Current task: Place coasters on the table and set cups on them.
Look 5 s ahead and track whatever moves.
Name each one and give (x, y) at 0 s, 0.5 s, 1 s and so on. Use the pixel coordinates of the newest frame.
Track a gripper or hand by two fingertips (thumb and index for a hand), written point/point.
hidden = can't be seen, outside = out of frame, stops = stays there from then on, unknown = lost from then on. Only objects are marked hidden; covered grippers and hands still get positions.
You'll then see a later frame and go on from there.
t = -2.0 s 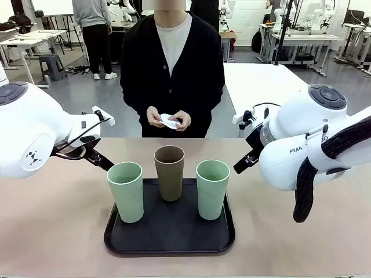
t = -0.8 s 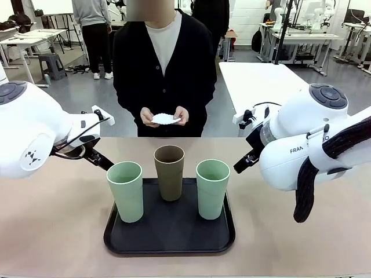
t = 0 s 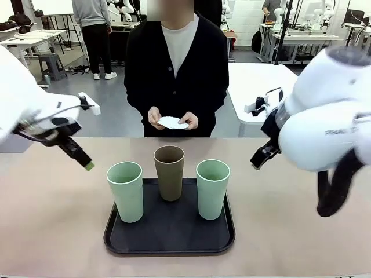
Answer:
white paper coaster: (174, 123) (175, 124) (168, 123) (169, 123) (172, 123) (171, 122) (171, 123) (173, 123) (233, 137) (263, 154) (273, 164)
stack of white paper coasters: (171, 123) (171, 124) (164, 123) (165, 123) (168, 123) (167, 123) (167, 123) (168, 123) (167, 123) (164, 123) (161, 123)
hand on the left: (158, 121)/(163, 126) (161, 121)/(162, 126) (155, 121)/(158, 126) (157, 122)/(155, 126) (159, 122)/(158, 126) (158, 122)/(157, 126) (158, 122)/(157, 126) (159, 122)/(158, 126) (158, 123)/(157, 126) (155, 123)/(154, 127) (152, 123)/(152, 127)
hand on the right: (179, 122)/(184, 127) (180, 123)/(184, 128) (173, 122)/(176, 127) (174, 121)/(177, 126) (179, 122)/(181, 126) (178, 121)/(180, 126) (177, 122)/(180, 126) (181, 120)/(179, 126) (236, 135)/(240, 137) (264, 153)/(272, 151) (269, 159)/(284, 153)
robot's left gripper: (93, 167)/(77, 152) (48, 190)/(36, 171) (51, 167)/(44, 153) (11, 129)/(24, 133) outside outside outside stops
robot's right gripper: (275, 152)/(254, 166) (312, 165)/(288, 186) (306, 153)/(283, 163) (342, 156)/(342, 140) (363, 170)/outside outside stops

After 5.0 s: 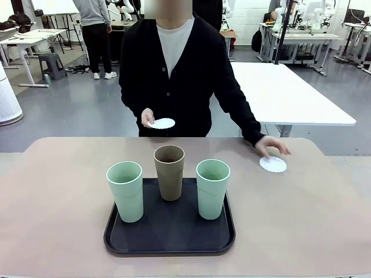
stack of white paper coasters: (161, 123) (161, 123) (158, 122) (157, 122) (162, 122) (169, 121) (173, 121) (174, 122) (170, 121) stops
hand on the left: (152, 123)/(152, 127) (153, 123)/(152, 127) (150, 123)/(151, 126) (149, 122)/(151, 126) (154, 122)/(157, 126) (161, 120)/(164, 125) (165, 120)/(167, 125) (165, 120)/(168, 125) (161, 120)/(163, 124) stops
hand on the right: (269, 159)/(284, 153) (203, 132)/(207, 135) (165, 120)/(168, 125) (164, 120)/(167, 124) (169, 120)/(172, 124) (176, 119)/(178, 123) (181, 119)/(182, 123) (181, 120)/(183, 123) (177, 119)/(179, 123) (175, 119)/(177, 123) (174, 118)/(176, 122)
robot's right gripper: outside outside (364, 137)/(367, 122) (309, 132)/(303, 142) (272, 157)/(272, 174) (272, 155)/(272, 172) (284, 123)/(285, 136) (262, 162)/(273, 183) (250, 174)/(261, 196) (242, 172)/(250, 192) (238, 171)/(246, 191)

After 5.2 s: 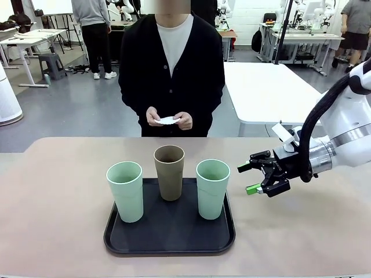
light green cup: (212, 188) (212, 188) (212, 188) (212, 188) (212, 188) (210, 188) (209, 189) (208, 190) (207, 190) (215, 176) (229, 151)
robot's right gripper: (239, 171)/(246, 191) (240, 168)/(248, 188) (234, 172)/(242, 193) (222, 173)/(230, 195) (217, 177)/(225, 198) (211, 180)/(219, 201) (205, 184)/(214, 205) (201, 188)/(211, 209) (198, 197)/(202, 204) (199, 186)/(208, 204) (220, 149)/(228, 168)

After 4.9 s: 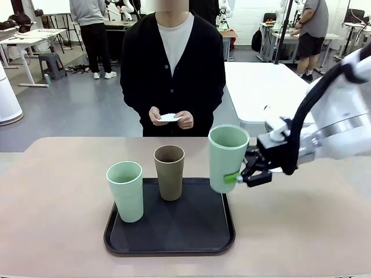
light green cup: (227, 158) (238, 125) (246, 120) (285, 100) (312, 87) (319, 85) (311, 92) (292, 117) (287, 131) (282, 136) (281, 138)
robot's right gripper: (216, 157)/(225, 177) (225, 130)/(234, 148) (226, 130)/(235, 148) (276, 102)/(285, 115) (309, 90)/(314, 100) (309, 90)/(313, 99) (299, 97)/(303, 107) (284, 121)/(288, 130) (279, 134)/(283, 143) (273, 140)/(278, 148) (272, 140)/(278, 149)

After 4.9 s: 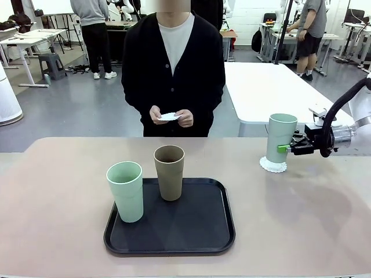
light green cup: (281, 138) (281, 138) (281, 140) (278, 145) (278, 145) (278, 147) (279, 147) stops
robot's right gripper: (272, 140)/(277, 149) (272, 140)/(278, 149) (271, 142)/(277, 153) (269, 146)/(275, 157) (269, 147)/(275, 158) (270, 147)/(277, 159) (271, 148)/(279, 161) (275, 149)/(284, 162) (281, 150)/(288, 162) (298, 150)/(305, 162) (331, 139)/(339, 158)

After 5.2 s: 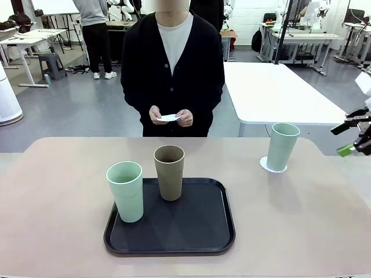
hand on the right: (176, 116)/(177, 120) (176, 116)/(178, 120) (177, 116)/(179, 120) (177, 116)/(179, 120) (177, 116)/(179, 120) (177, 116)/(179, 120) (176, 116)/(179, 120) (176, 116)/(177, 121) (176, 116)/(174, 122) (179, 116)/(177, 121) (184, 115)/(182, 120)
robot's right gripper: (334, 133)/(338, 152) (337, 135)/(329, 153) (337, 137)/(331, 154) (336, 137)/(330, 153) (343, 138)/(330, 151) (362, 168)/(343, 158) outside outside outside stops

